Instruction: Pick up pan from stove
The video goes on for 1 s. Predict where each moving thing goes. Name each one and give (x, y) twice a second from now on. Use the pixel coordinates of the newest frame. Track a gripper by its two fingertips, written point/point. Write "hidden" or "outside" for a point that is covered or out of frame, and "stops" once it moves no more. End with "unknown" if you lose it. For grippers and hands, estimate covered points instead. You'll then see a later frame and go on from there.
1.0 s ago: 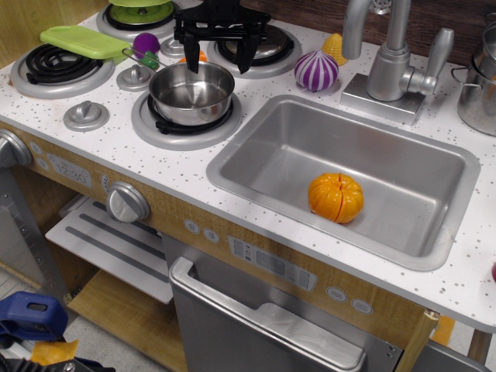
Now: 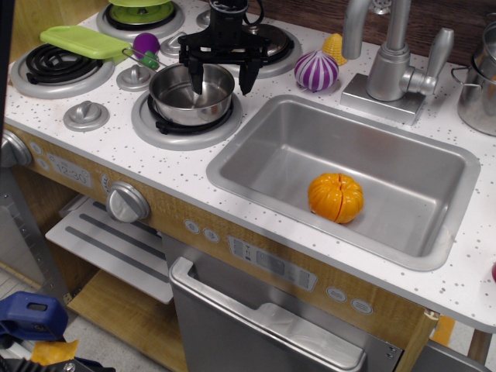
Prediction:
small steel pan: (191, 93) (188, 92) (173, 87)
black gripper: (198, 94)/(246, 95) (206, 96)/(235, 97) (208, 91)/(218, 95)

